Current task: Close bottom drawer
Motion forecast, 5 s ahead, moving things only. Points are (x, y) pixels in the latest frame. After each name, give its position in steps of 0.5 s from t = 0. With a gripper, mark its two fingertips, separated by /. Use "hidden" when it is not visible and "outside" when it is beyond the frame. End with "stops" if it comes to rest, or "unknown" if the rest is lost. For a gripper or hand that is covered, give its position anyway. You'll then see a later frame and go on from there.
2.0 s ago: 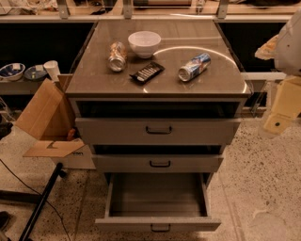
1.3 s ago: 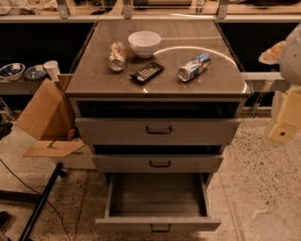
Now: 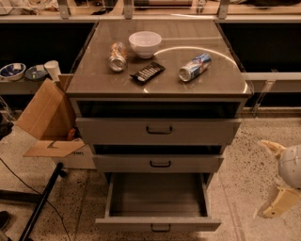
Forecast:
robot gripper: (260, 142)/(258, 216) (262, 162)/(256, 226) (262, 177)/(254, 233) (258, 181)/(249, 233) (253, 183)/(244, 232) (255, 191)/(246, 237) (254, 199)/(247, 239) (250, 209)/(241, 239) (245, 215)/(234, 239) (243, 215)/(230, 239) (237, 215)/(223, 239)

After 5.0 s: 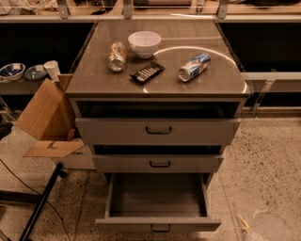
grey drawer with black handle: (158, 202) (158, 202) (158, 202) (158, 202) (158, 200) (158, 197) (158, 193) (158, 191) (158, 189) stops
robot gripper: (237, 215)/(223, 239) (234, 210)/(218, 239) (232, 204)/(214, 238) (228, 198)/(209, 229) (225, 193)/(205, 223) (223, 190)/(202, 218) (221, 186)/(199, 214) (219, 182)/(197, 208) (221, 181)/(197, 204) (225, 185)/(200, 207) (232, 196)/(207, 221)

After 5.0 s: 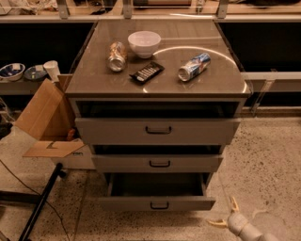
grey drawer with black handle: (158, 189) (158, 189) (158, 189) (158, 188) (158, 187) (158, 186) (158, 184) (158, 182) (158, 180) stops
robot gripper: (232, 196)/(207, 221) (234, 198)/(209, 222) (236, 194)/(210, 216) (234, 189)/(208, 210) (233, 184)/(207, 205) (231, 180)/(205, 200) (229, 176)/(202, 195) (228, 174)/(201, 192) (227, 171)/(199, 189) (227, 169)/(199, 186) (226, 168)/(198, 185)

